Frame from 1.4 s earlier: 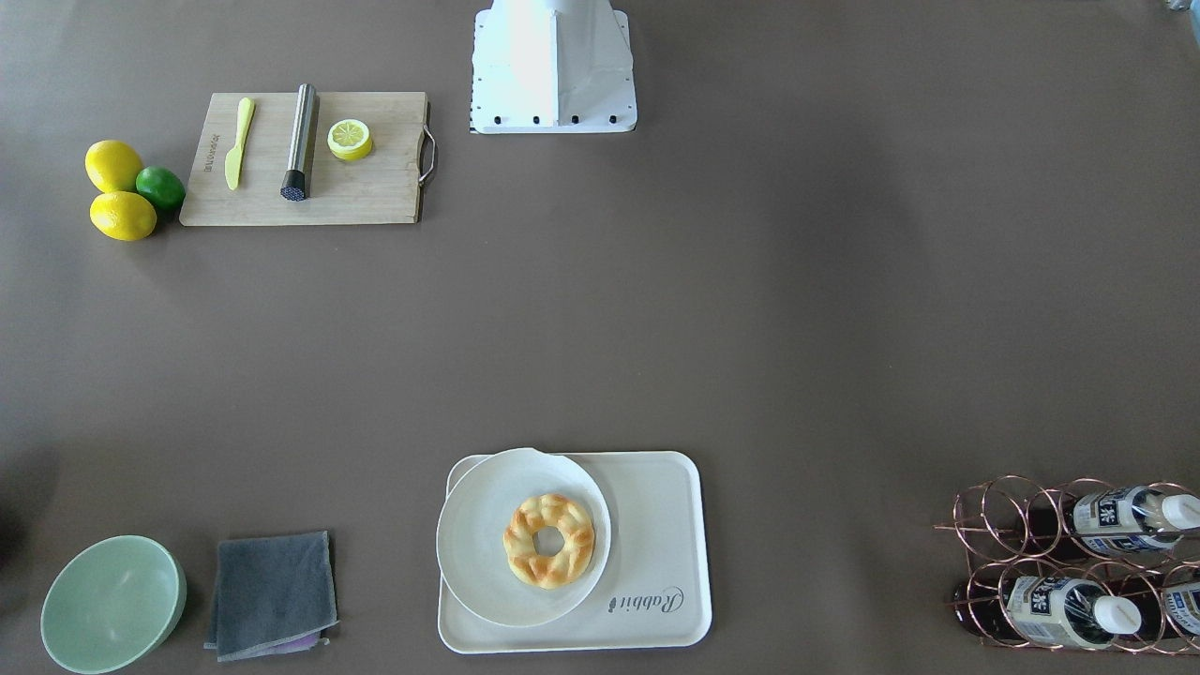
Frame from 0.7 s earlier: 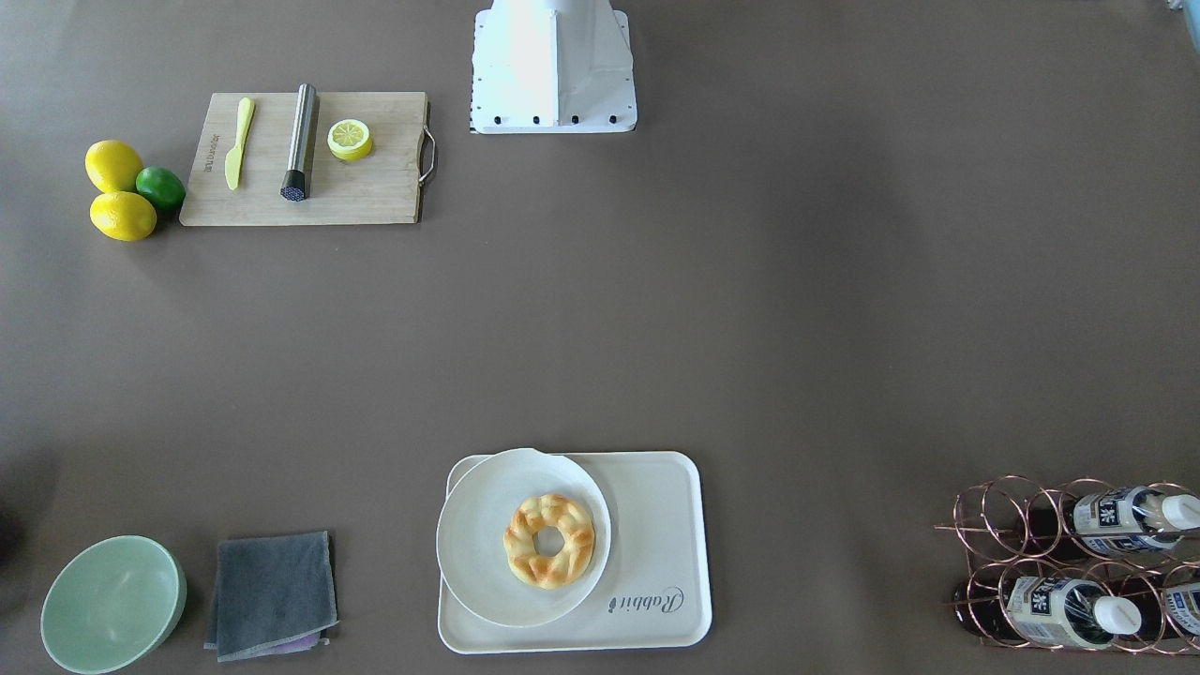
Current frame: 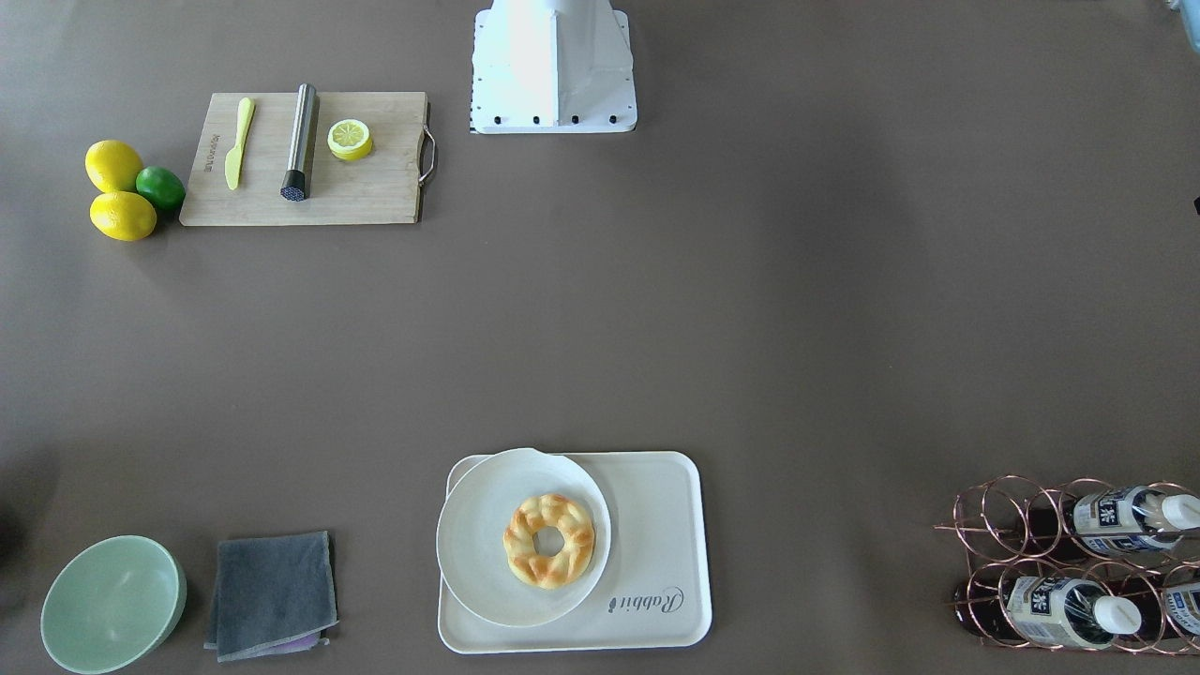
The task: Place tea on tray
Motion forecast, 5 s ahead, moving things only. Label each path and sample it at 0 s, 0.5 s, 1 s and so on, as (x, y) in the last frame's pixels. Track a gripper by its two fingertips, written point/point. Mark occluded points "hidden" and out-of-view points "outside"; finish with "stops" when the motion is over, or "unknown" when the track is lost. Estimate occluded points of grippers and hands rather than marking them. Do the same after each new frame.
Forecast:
robot's left gripper: outside outside/(1196, 192) outside/(1194, 191) outside/(1193, 194) outside outside/(1184, 355) outside/(1124, 426) outside/(1132, 474) outside/(1141, 502) stops

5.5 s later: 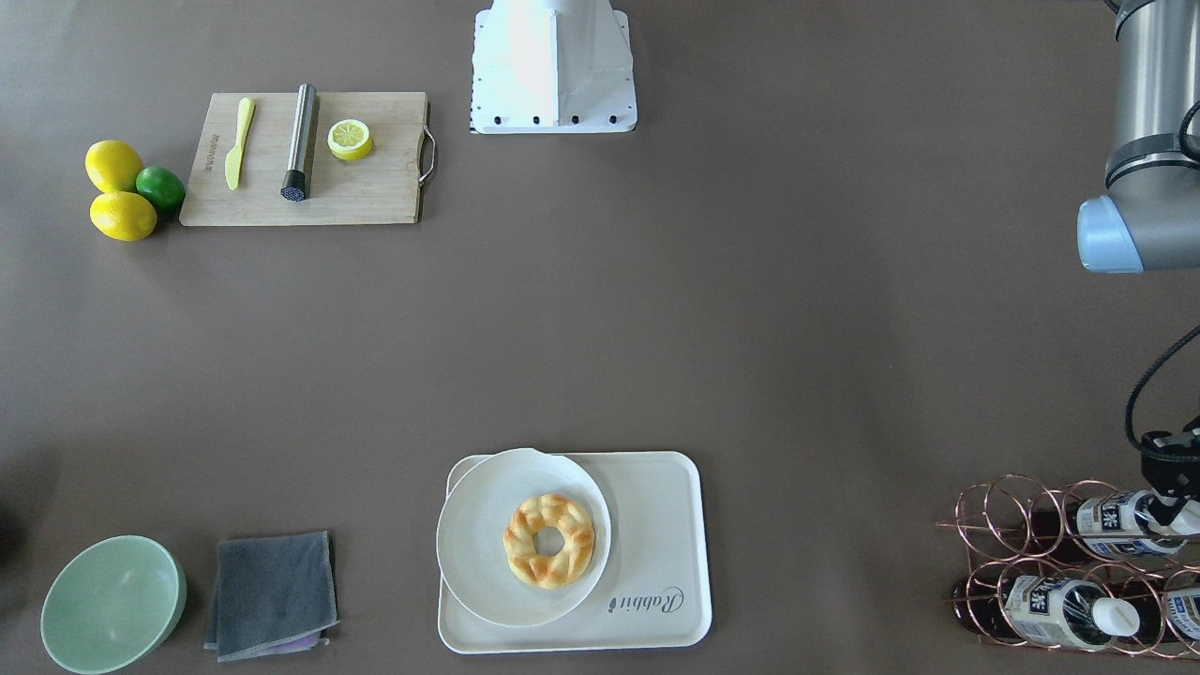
dark tea bottle with white cap: (1118, 523) (1149, 525) (1120, 472) (1086, 415) (1010, 362) (777, 326) (645, 314) (585, 319) (565, 321) stops
robot's left gripper: (1189, 520)/(1155, 519) outside outside outside (1095, 348)/(1054, 345) (798, 304)/(763, 299) (643, 266)/(612, 261) (595, 284)/(566, 279) (583, 289)/(556, 284) (607, 289)/(550, 279) (668, 279)/(591, 261)

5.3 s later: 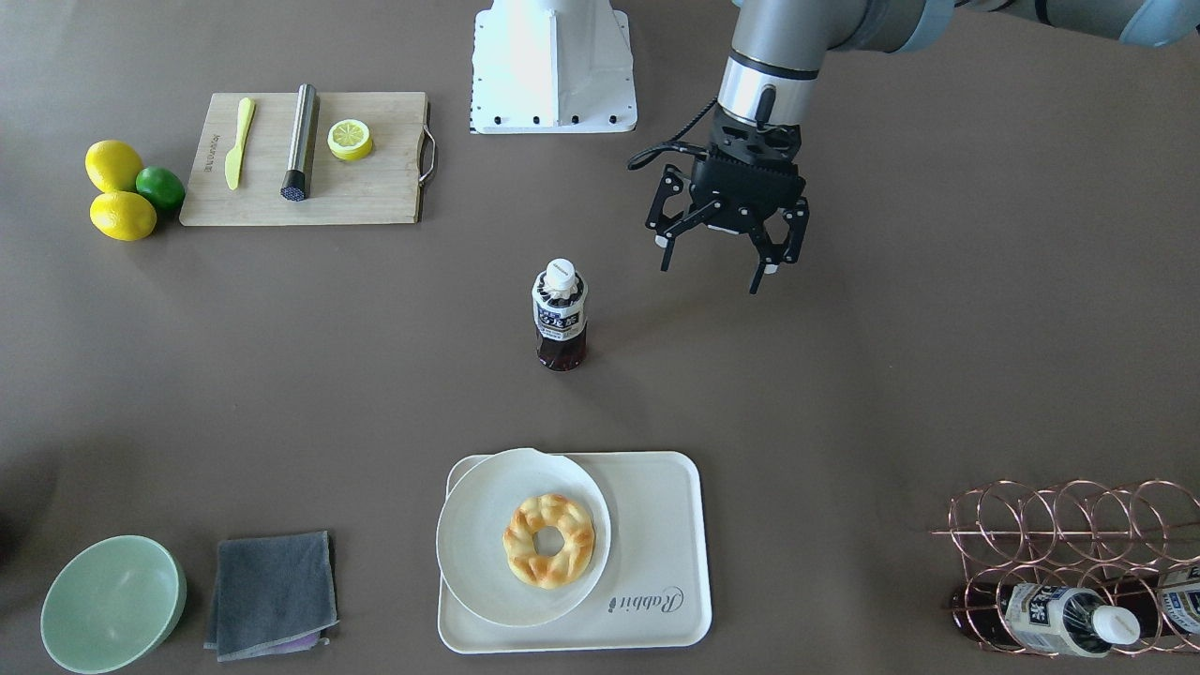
dark tea bottle with white cap: (559, 317) (559, 317) (559, 317) (559, 317) (559, 317) (559, 317) (563, 325) (579, 352) (594, 378) (626, 421) (671, 483)
robot's left gripper: (748, 288)/(669, 267) (934, 316)/(852, 289) (1123, 321)/(1035, 291) (1164, 328)/(1074, 299) (1166, 329)/(1077, 301) (1166, 331)/(1077, 303) (1168, 332)/(1078, 304) (1187, 331)/(1095, 304) (1198, 330)/(1105, 303) outside/(1178, 292) outside
robot's right gripper: outside (169, 211)/(97, 224) (405, 202)/(335, 208) (551, 196)/(471, 200) (597, 235)/(527, 249) (601, 275)/(537, 286) (590, 279)/(532, 288) (578, 281)/(547, 286) (573, 304)/(544, 308) (654, 393)/(621, 397) (699, 462)/(663, 466)

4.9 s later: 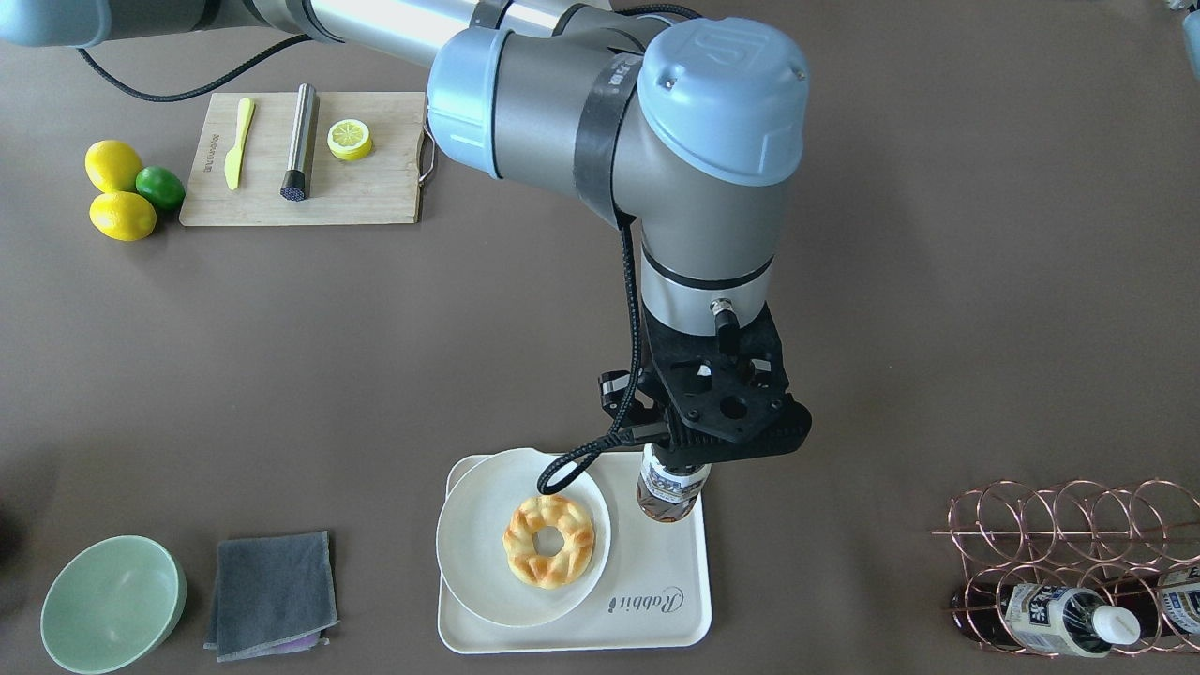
dark tea bottle with white cap: (673, 476) (665, 503) (659, 527) stops
robot's left gripper: outside outside outside outside outside outside outside outside outside/(1181, 184) outside/(1128, 213) outside/(1179, 202)
robot's right gripper: (697, 445)/(661, 450) (684, 494)/(649, 496) (677, 511)/(643, 511) (686, 502)/(653, 502) (709, 498)/(646, 499) (713, 471)/(616, 477) (527, 364)/(434, 377) (189, 322)/(94, 339) outside outside outside

